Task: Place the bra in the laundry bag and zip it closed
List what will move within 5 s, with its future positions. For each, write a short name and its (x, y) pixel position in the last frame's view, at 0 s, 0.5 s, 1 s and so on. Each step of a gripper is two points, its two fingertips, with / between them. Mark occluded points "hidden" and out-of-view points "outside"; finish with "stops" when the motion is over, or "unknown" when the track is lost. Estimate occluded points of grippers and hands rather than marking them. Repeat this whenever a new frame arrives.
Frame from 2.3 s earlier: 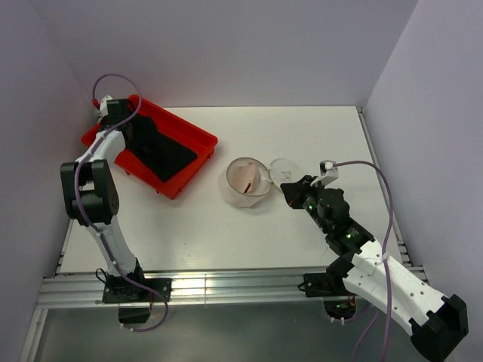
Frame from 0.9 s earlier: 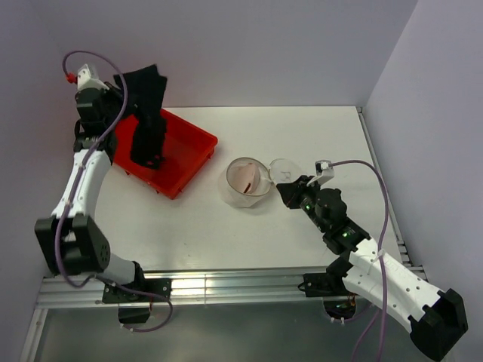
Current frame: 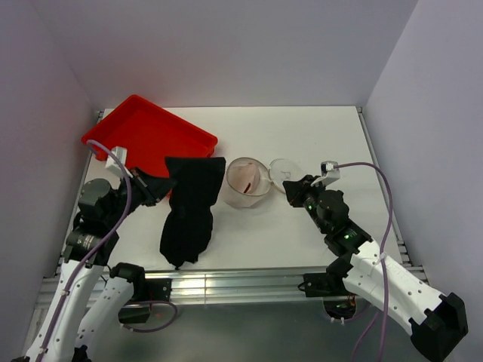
black bra: (192, 207) (194, 225) (197, 233) (196, 237) (195, 240) (193, 243) (192, 245) (191, 241) (193, 237) (213, 217) (228, 186)
robot's left gripper: (175, 179)/(175, 179) (177, 204)/(183, 200) (158, 178)/(174, 172) (128, 169)/(148, 164) (124, 174)/(146, 168) (124, 174)/(146, 167) (123, 173)/(145, 167) (120, 173)/(142, 166) (120, 173)/(142, 166) (145, 169)/(163, 168) (165, 172)/(177, 180)
robot's right gripper: (284, 181)/(286, 181) (260, 188)/(265, 187) (217, 224)/(223, 218) (188, 228)/(203, 214) (187, 235)/(198, 223) (183, 246)/(196, 230) (182, 249)/(194, 233) (186, 245)/(191, 238) (190, 239)/(190, 239) (211, 188)/(211, 188) (224, 160)/(224, 160)

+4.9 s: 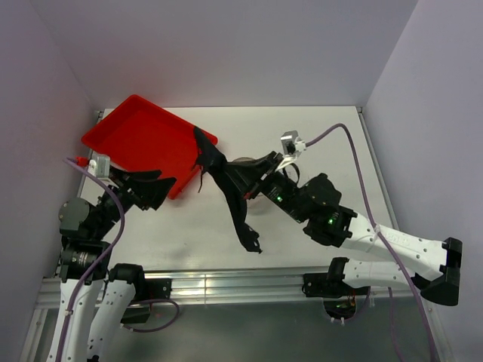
black bra: (229, 187) (213, 181) (196, 179) (195, 190) (197, 192) (203, 194) (212, 200) (209, 221) (205, 220) (203, 222) (204, 224)
robot's left gripper: (160, 171)/(174, 176) (184, 185)/(188, 204) (194, 183)/(195, 205) (190, 178)/(194, 200) (198, 189)/(194, 214) (198, 202)/(198, 202) (197, 203)/(197, 203) (204, 192)/(204, 192) (205, 194)/(205, 194) (207, 199)/(207, 199) (208, 199)/(208, 199)
robot's right gripper: (222, 163)/(222, 163) (220, 151)/(220, 151) (203, 156)/(203, 156) (208, 160)/(208, 160) (206, 156)/(206, 156) (207, 153)/(207, 153) (231, 155)/(230, 155) (245, 175)/(258, 161) (227, 197)/(235, 178) (215, 209)/(219, 184) (211, 219)/(211, 211)

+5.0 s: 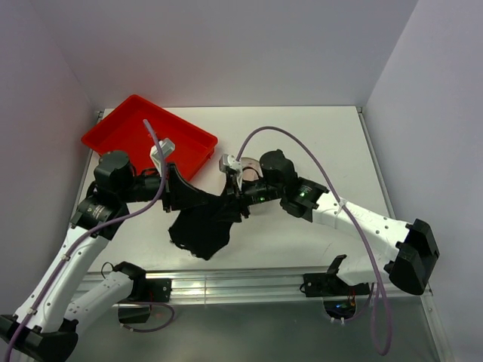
black bra: (203, 225) (221, 194) (246, 176) (271, 161) (267, 165) (256, 174) (251, 184) (250, 181) (245, 184) stops
white mesh laundry bag: (258, 182) (258, 182) (258, 182) (258, 182) (258, 182) (258, 182) (258, 189) (249, 182) (244, 184) stops
robot's left gripper: (208, 199)/(208, 199) (188, 164)/(198, 172) (194, 166)/(204, 166) (215, 174)/(226, 172) (228, 172)/(229, 172) (233, 167)/(233, 167) (237, 168)/(237, 168) (244, 176)/(244, 176) (240, 179)/(240, 179) (231, 185)/(231, 185) (229, 185)/(229, 185)
robot's right gripper: (211, 218)/(211, 211) (230, 192)/(230, 192) (275, 152)/(276, 151) (281, 162)/(282, 161) (276, 165)/(277, 165) (262, 174)/(263, 174) (254, 185)/(255, 185) (249, 175)/(249, 175) (239, 185)/(243, 186) (245, 173)/(266, 177) (272, 186)/(289, 199)

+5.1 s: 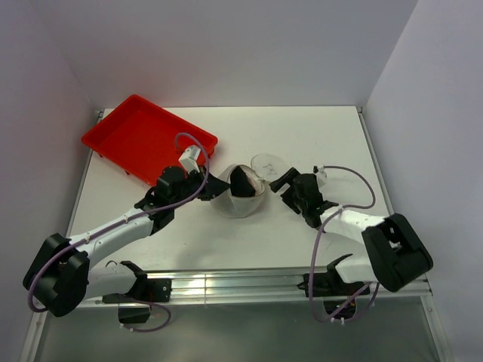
black bra: (241, 183) (241, 185) (254, 184) (256, 187) (255, 192) (251, 196) hidden hidden hidden hidden hidden
white mesh laundry bag: (247, 186) (251, 186) (262, 173) (263, 178) (260, 185) (252, 189) (251, 188) (250, 189) (248, 189) (251, 188) (254, 187)
robot's left gripper: (229, 185)/(229, 185) (229, 186)/(229, 186) (235, 166)/(235, 166) (234, 172)/(234, 172) (238, 173)/(238, 173) (233, 171)/(233, 171) (229, 171)/(230, 171) (211, 172)/(225, 169) (215, 185)/(225, 182) (233, 175)/(233, 175) (236, 170)/(236, 170)
robot's right gripper: (272, 183)/(287, 198) (282, 170)/(282, 171) (291, 145)/(291, 145) (297, 168)/(297, 168) (278, 173)/(279, 173) (251, 197)/(268, 189) (265, 175)/(278, 174) (270, 175)/(281, 177) (273, 179)/(282, 182) (272, 188)/(273, 189) (274, 182)/(284, 185)

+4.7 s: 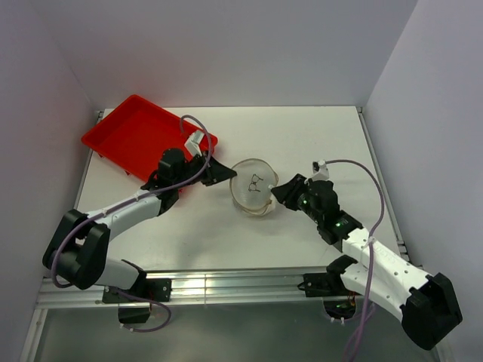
robot's left gripper: (235, 173)/(235, 173) (237, 171)/(237, 171) (237, 173)/(237, 173) (238, 180)/(238, 180) (238, 181)/(238, 181) (233, 169)/(243, 166) (254, 193)/(274, 198) (274, 215)/(283, 215) (273, 212)/(281, 211) stops
robot's right gripper: (272, 189)/(277, 191) (275, 172)/(285, 174) (272, 170)/(281, 172) (278, 177)/(290, 180) (273, 198)/(283, 201) (274, 202)/(275, 203) (275, 196)/(276, 197) stops

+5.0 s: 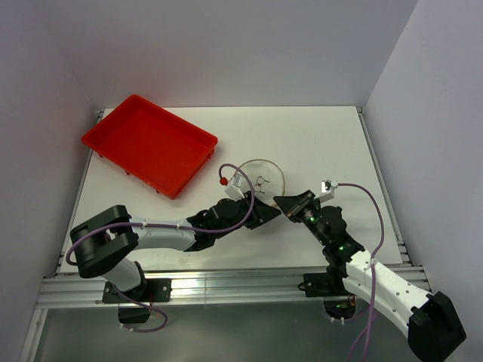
white mesh laundry bag: (258, 186) (257, 187) (256, 188) (253, 187) (236, 186) (245, 188) (247, 183) (250, 178) stops
robot's left gripper: (276, 213)/(280, 211) (276, 213)/(276, 213) (264, 213)/(264, 213) (244, 213)/(244, 213) (235, 209)/(235, 209) (250, 208)/(250, 208) (253, 211)/(253, 211) (236, 206)/(236, 206) (235, 208)/(240, 209) (245, 194)/(258, 194) (247, 195)/(255, 194)
robot's right gripper: (275, 197)/(275, 198) (275, 197)/(276, 197) (273, 194)/(273, 194) (271, 188)/(271, 188) (254, 167)/(267, 170) (260, 195)/(271, 198) (262, 196)/(262, 196) (271, 182)/(271, 182) (267, 174)/(267, 174) stops

